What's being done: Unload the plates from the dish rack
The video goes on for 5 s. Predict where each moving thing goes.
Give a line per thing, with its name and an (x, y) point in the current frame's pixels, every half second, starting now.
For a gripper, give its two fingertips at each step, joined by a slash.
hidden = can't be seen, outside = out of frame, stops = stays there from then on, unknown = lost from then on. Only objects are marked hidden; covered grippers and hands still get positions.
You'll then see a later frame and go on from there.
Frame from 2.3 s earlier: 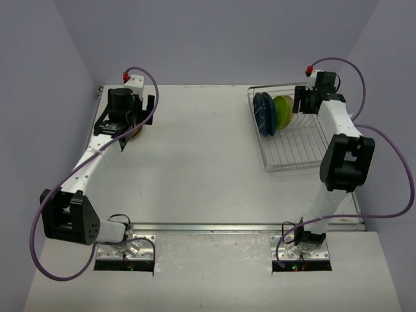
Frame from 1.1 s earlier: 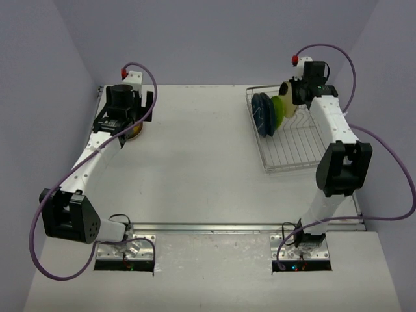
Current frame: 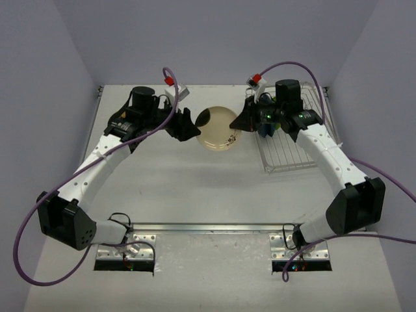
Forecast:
cream patterned plate: (218, 129) (202, 124) (128, 115) (121, 122) stops
lime green plate: (278, 112) (278, 112) (278, 112) (278, 112) (278, 112) (278, 112) (278, 112) (278, 112) (278, 112) (278, 111) (282, 96)
robot's left gripper: (193, 123)/(200, 132) (184, 124)/(184, 124) (116, 122)/(116, 122) (110, 130)/(111, 129) (96, 138)/(113, 129) (82, 120)/(102, 114) (102, 103)/(126, 103) (104, 105)/(127, 104) (106, 106)/(128, 104) (105, 105)/(128, 103) (105, 102)/(128, 100)
robot's right gripper: (230, 126)/(230, 125) (221, 129)/(234, 122) (243, 113)/(262, 111) (270, 104)/(289, 105) (270, 107)/(287, 108) (280, 102)/(295, 103) (280, 109)/(292, 111) (276, 112)/(284, 113) (280, 112)/(282, 113) (280, 112)/(282, 112) (288, 101)/(289, 101)

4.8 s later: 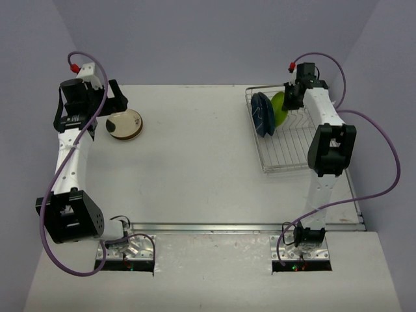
lime green plate: (279, 109) (287, 82) (249, 99) (216, 118) (209, 129) (148, 112) (120, 119) (122, 122) stops
robot's left gripper: (104, 102)/(127, 100) (105, 102)/(129, 100) (164, 104)/(180, 115) (186, 123)/(193, 128) (190, 129)/(190, 129) (130, 116)/(130, 116) (103, 128)/(103, 128) (100, 132)/(109, 125) (96, 124)/(115, 119) (101, 114)/(123, 113) (101, 115)/(123, 113)
robot's right gripper: (283, 108)/(285, 108) (297, 77)/(299, 76) (259, 93)/(260, 93) (217, 120)/(218, 120) (211, 123)/(218, 121) (223, 116)/(238, 114) (244, 112)/(263, 110) (258, 110)/(276, 109) (268, 111)/(281, 109) (269, 108)/(280, 105) (270, 110)/(276, 108)

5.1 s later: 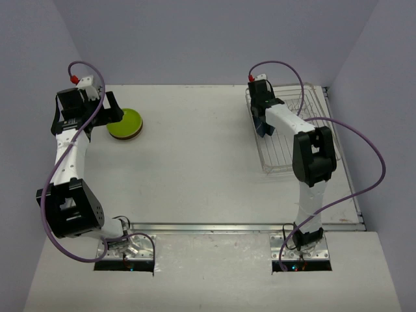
dark blue shell-shaped plate: (267, 114) (266, 114) (266, 109) (268, 101) (276, 82) (245, 94) (224, 106) (217, 111) (212, 115) (198, 116) (196, 124)
robot's left gripper: (102, 115)/(123, 113) (101, 114)/(123, 112) (100, 111)/(122, 109) (100, 111)/(122, 108) (103, 105)/(125, 103) (156, 105)/(171, 111) (191, 122)/(198, 122) (204, 123)/(206, 122) (199, 123)/(200, 123) (186, 124)/(186, 123) (184, 134)/(184, 134)
robot's right gripper: (270, 110)/(275, 109) (271, 109)/(272, 108) (271, 104)/(273, 103) (275, 96)/(276, 96) (283, 73)/(284, 72) (258, 87)/(260, 87) (238, 105)/(239, 105) (229, 110)/(230, 111) (222, 113)/(229, 117) (229, 102)/(245, 111) (252, 100)/(272, 101)

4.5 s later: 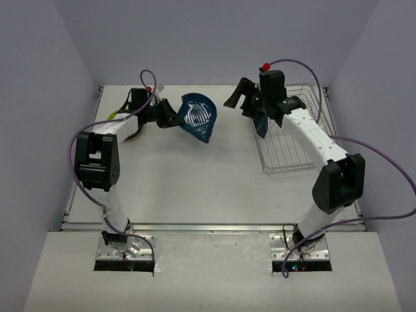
dark blue shell-shaped plate: (198, 116) (196, 124) (194, 131) stops
dark blue shell-shaped plate: (259, 115) (259, 115) (259, 115) (259, 115) (259, 115) (259, 115) (261, 115) (262, 110) (267, 98) (245, 99) (230, 107)
robot's left gripper: (186, 123)/(186, 122) (184, 134)/(184, 134) (180, 135)/(187, 132) (171, 126)/(187, 122) (168, 110)/(185, 108) (168, 112)/(185, 110) (168, 114)/(185, 112) (167, 114)/(184, 112) (165, 111)/(183, 109) (182, 119)/(193, 117) (206, 124)/(213, 124)
robot's right gripper: (226, 104)/(242, 112) (249, 99)/(269, 101) (254, 104)/(274, 102) (256, 100)/(274, 94) (257, 109)/(270, 103) (260, 114)/(268, 110) (263, 111)/(267, 109) (264, 105)/(267, 104) (272, 93)/(276, 92) (261, 87)/(265, 87) (231, 112)/(234, 113)

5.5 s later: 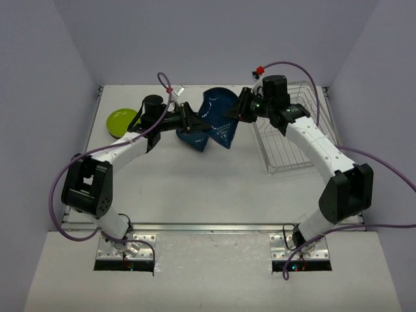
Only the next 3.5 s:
dark blue shell-shaped plate: (218, 116) (207, 122) (193, 129) (188, 128) (192, 129) stops
robot's left gripper: (210, 128)/(211, 128) (187, 129)/(188, 128) (179, 136)/(180, 135) (175, 132)/(176, 131) (182, 136)/(182, 135) (182, 134)/(191, 124) (168, 123)/(187, 120) (148, 133)/(170, 139)
robot's right gripper: (224, 115)/(226, 116) (218, 110)/(233, 117) (238, 106)/(253, 114) (238, 106)/(254, 114) (240, 106)/(255, 114) (241, 106)/(257, 114) (253, 112)/(273, 116) (267, 153)/(289, 151)

